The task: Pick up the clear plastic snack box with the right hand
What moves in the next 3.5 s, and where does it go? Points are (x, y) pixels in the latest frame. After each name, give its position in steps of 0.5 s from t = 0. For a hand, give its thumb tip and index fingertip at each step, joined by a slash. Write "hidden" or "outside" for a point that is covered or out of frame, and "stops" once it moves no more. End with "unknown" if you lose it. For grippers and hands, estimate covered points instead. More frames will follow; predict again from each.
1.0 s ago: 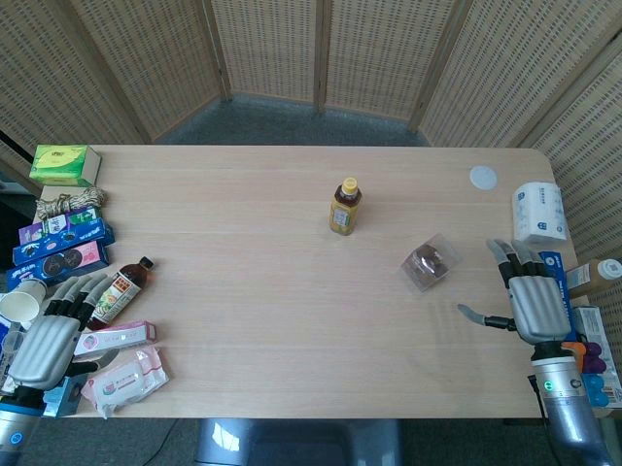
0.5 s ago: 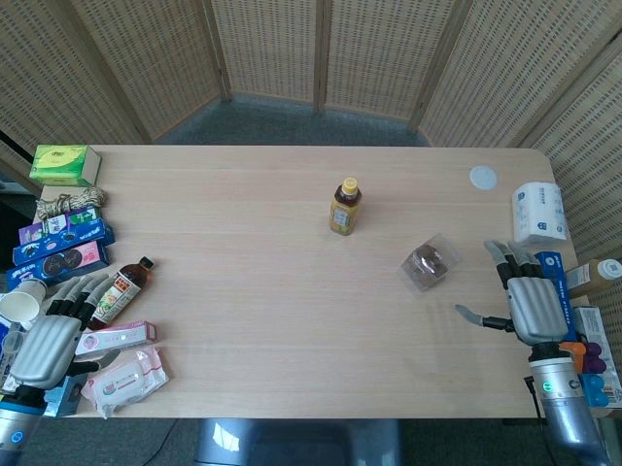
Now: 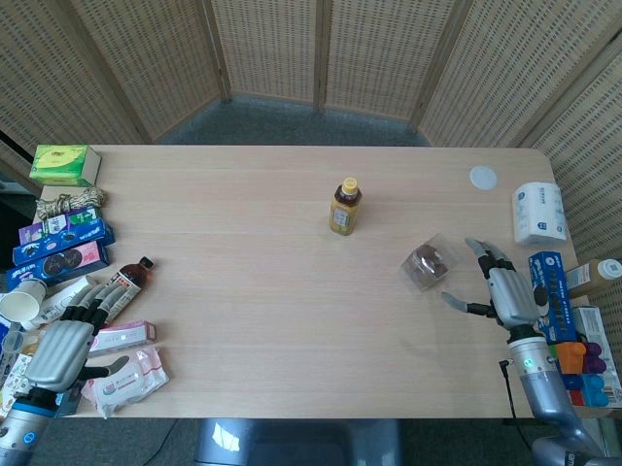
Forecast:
clear plastic snack box: (431, 263) (431, 263) (431, 263) (432, 259) (432, 255) (421, 242) (401, 216) (393, 209)
left robot hand: (128, 357)/(126, 286) (126, 357)/(125, 286) (126, 356)/(125, 286) (120, 358)/(115, 287) (114, 359)/(108, 288) (121, 359)/(117, 288) (119, 363)/(114, 293) (114, 367)/(106, 298)
right robot hand: (442, 293)/(466, 239) (429, 279)/(452, 232) (423, 273)/(445, 229) (420, 269)/(443, 224) (421, 272)/(447, 219) (412, 263)/(437, 202) (391, 241)/(422, 167) (382, 236)/(414, 157)

